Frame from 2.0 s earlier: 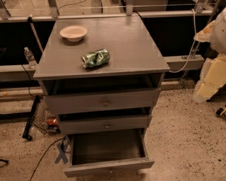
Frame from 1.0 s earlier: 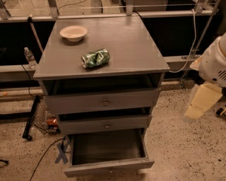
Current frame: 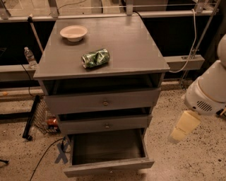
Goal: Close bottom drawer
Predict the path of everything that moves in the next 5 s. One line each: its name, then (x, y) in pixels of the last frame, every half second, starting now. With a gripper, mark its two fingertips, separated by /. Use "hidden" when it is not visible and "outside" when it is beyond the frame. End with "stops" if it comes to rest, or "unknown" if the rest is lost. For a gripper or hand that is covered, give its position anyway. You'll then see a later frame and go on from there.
robot gripper with yellow fingers: (172, 141)/(182, 98) (164, 149)/(177, 109) (155, 156)/(169, 119) (147, 158)/(162, 124) (146, 158)/(160, 126) (140, 166)/(154, 135) (136, 171)/(149, 144) (133, 175)/(146, 150) (131, 177)/(144, 154) (129, 178)/(142, 157) (128, 178)/(141, 159)

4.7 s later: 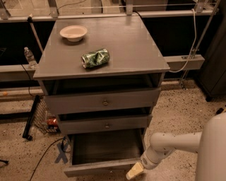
gray wooden drawer: (109, 153) (109, 153) (109, 153) (109, 153) (109, 153) (109, 153) (109, 153) (109, 153) (109, 151) (108, 148) (108, 145)
robot gripper with yellow fingers: (128, 178)/(141, 158) (128, 179)/(141, 160) (127, 179)/(140, 162) (128, 180)/(139, 163) (132, 180)/(139, 164) (135, 180)/(139, 164) (136, 179)/(139, 164) (136, 176)/(138, 163) (135, 172)/(137, 160) (134, 167)/(136, 157) (132, 164)/(135, 153)

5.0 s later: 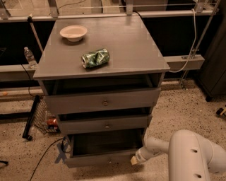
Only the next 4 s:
gray wooden drawer: (108, 145) (108, 143) (108, 141) (107, 137) (107, 132) (107, 130) stops
robot gripper with yellow fingers: (132, 164)/(135, 153) (132, 161)/(135, 151) (132, 158)/(135, 149) (132, 153)/(134, 145) (131, 147)/(133, 140) (130, 144)/(133, 138) (129, 143)/(132, 136) (130, 143)/(132, 137) (132, 146)/(135, 140)

